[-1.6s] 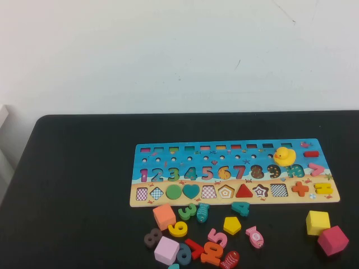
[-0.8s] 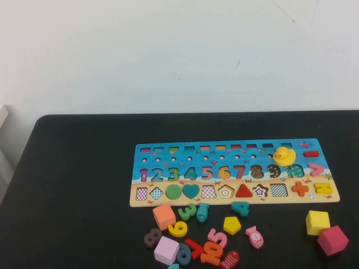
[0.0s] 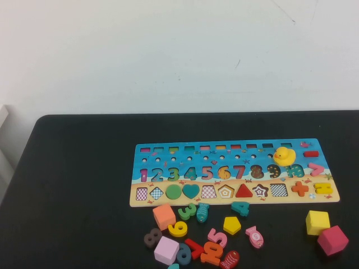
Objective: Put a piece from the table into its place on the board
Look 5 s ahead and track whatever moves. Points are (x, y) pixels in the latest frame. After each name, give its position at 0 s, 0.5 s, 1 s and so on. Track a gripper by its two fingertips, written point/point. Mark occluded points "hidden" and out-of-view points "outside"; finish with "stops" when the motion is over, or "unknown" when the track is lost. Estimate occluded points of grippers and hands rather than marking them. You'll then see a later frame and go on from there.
robot's left gripper: outside outside outside (29, 207)/(29, 207) (118, 147)/(118, 147) (200, 161)/(200, 161) (213, 183)/(226, 204) (228, 212)/(243, 234) (223, 205)/(240, 223) (222, 216)/(238, 234) (223, 220)/(236, 235)

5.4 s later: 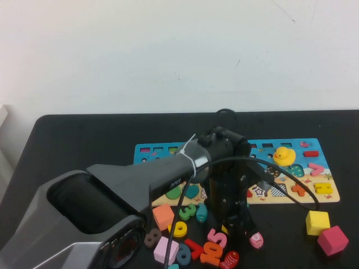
yellow pentagon piece: (230, 225) (223, 187) (226, 188) (227, 188) (227, 188) (225, 191) stops
robot's left gripper: (222, 221)/(232, 232) (213, 181)/(225, 191) (219, 176)/(232, 184) (222, 188)/(234, 195) (222, 186)/(235, 193) (212, 192)/(229, 201) (213, 191)/(230, 200) (219, 172)/(235, 181) (221, 193)/(221, 193) (219, 199)/(219, 199) (224, 200)/(224, 200)

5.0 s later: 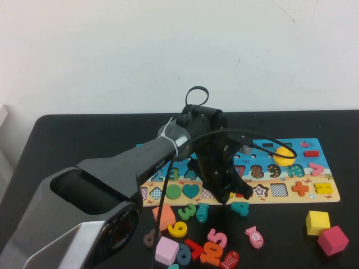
robot's left gripper: (224, 200)/(224, 200) (224, 181)/(224, 182) (210, 145)/(210, 145) (157, 177)/(157, 177) (75, 253)/(75, 253) outside outside outside outside stops

